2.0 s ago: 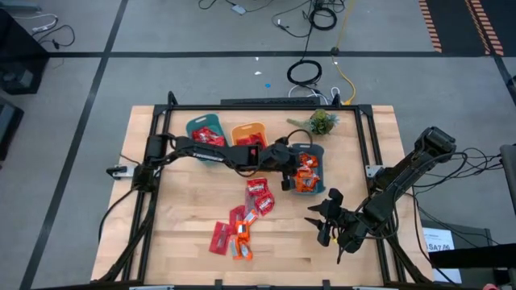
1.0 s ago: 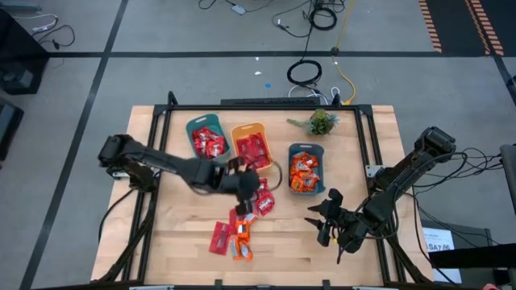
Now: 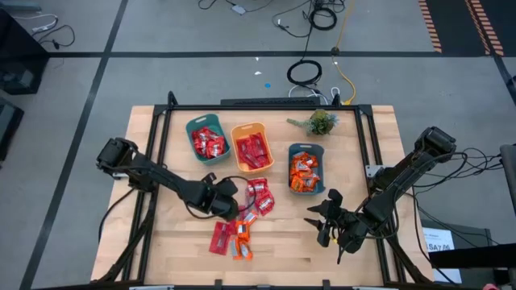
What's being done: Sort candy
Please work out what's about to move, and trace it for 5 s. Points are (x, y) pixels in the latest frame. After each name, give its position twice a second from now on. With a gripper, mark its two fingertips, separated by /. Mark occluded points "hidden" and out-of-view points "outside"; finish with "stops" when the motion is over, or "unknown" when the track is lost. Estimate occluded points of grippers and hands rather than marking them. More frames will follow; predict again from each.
red licorice packet: (237, 219) (237, 219) (235, 216) (232, 212) (236, 183) (246, 149) (252, 145) stops
robot's left gripper: (228, 189)/(232, 196) (234, 201)/(238, 208) (236, 207)/(240, 214) (234, 211)/(234, 211) (235, 179)/(235, 179) (243, 141)/(243, 141) (244, 133)/(247, 136) (242, 139)/(245, 143) (215, 178)/(219, 182) (212, 208)/(216, 212) (220, 222)/(224, 226)

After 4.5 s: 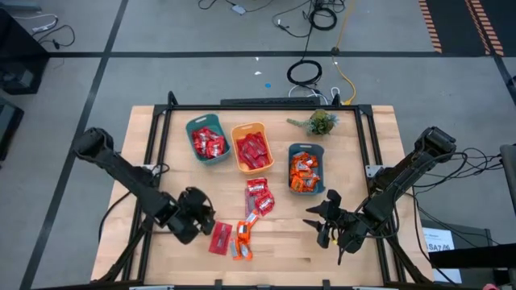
red licorice packet: (220, 238) (223, 239) (226, 240) (224, 234) (222, 212) (240, 160) (240, 137) (245, 140) (252, 144) stops
robot's left gripper: (212, 207)/(216, 210) (219, 221)/(223, 225) (223, 226)/(227, 230) (225, 229)/(225, 229) (220, 205)/(220, 205) (238, 154)/(238, 154) (239, 128)/(239, 128) (242, 123)/(243, 124) (244, 128)/(246, 130) (252, 152)/(254, 154) (253, 168)/(255, 171)

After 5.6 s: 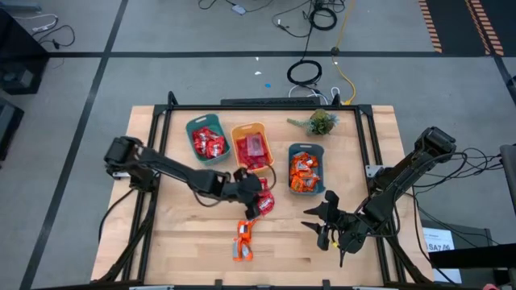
red Skittles packet: (264, 203) (267, 205) (270, 206) (259, 193) (228, 156) (215, 142) stops
robot's left gripper: (261, 189)/(263, 196) (261, 196)/(264, 202) (267, 201)/(267, 203) (269, 196)/(269, 196) (228, 143)/(228, 143) (201, 135)/(203, 136) (206, 137)/(209, 139) (224, 148)/(226, 151) (235, 169)/(237, 172) (250, 186)/(251, 190) (255, 188)/(256, 192)

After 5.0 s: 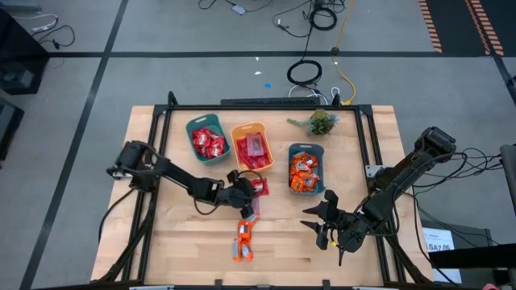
red Skittles packet: (257, 187) (262, 188) (263, 190) (253, 177) (234, 158) (221, 149) (209, 140) (206, 139) stops
robot's left gripper: (255, 188)/(256, 192) (257, 194)/(257, 194) (262, 195)/(262, 195) (257, 187)/(257, 187) (225, 156)/(225, 156) (207, 145)/(207, 145) (206, 144)/(207, 144) (205, 142)/(206, 143) (205, 142)/(206, 143) (204, 142)/(206, 143) (200, 144)/(204, 147)

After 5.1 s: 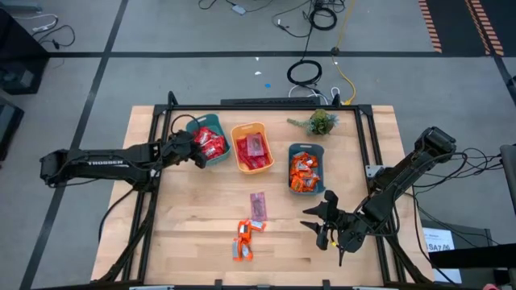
pinkish candy packet: (258, 207) (258, 207) (258, 207) (258, 207) (258, 207) (259, 207) (261, 207) (264, 207) (266, 207) stops
robot's left gripper: (200, 144)/(205, 147) (207, 147)/(212, 150) (212, 154)/(216, 158) (226, 170)/(228, 175) (251, 198)/(252, 206) (259, 200)/(261, 207) (262, 206)/(262, 207) (269, 209)/(269, 210) (272, 208)/(272, 209) (265, 198)/(269, 204) (267, 199)/(271, 206)

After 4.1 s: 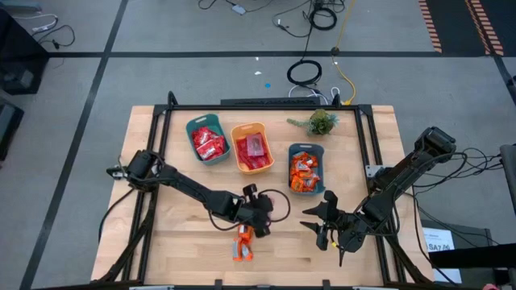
pinkish candy packet: (267, 207) (268, 207) (269, 206) (268, 201) (256, 175) (251, 154) (254, 142) (254, 142) (257, 141) stops
robot's left gripper: (270, 206)/(271, 208) (266, 198)/(269, 205) (268, 200)/(272, 207) (269, 204)/(269, 204) (261, 180)/(261, 180) (250, 138)/(250, 138) (247, 132)/(248, 133) (247, 132)/(248, 133) (245, 131)/(250, 135) (245, 131)/(250, 136) (250, 142)/(254, 147)

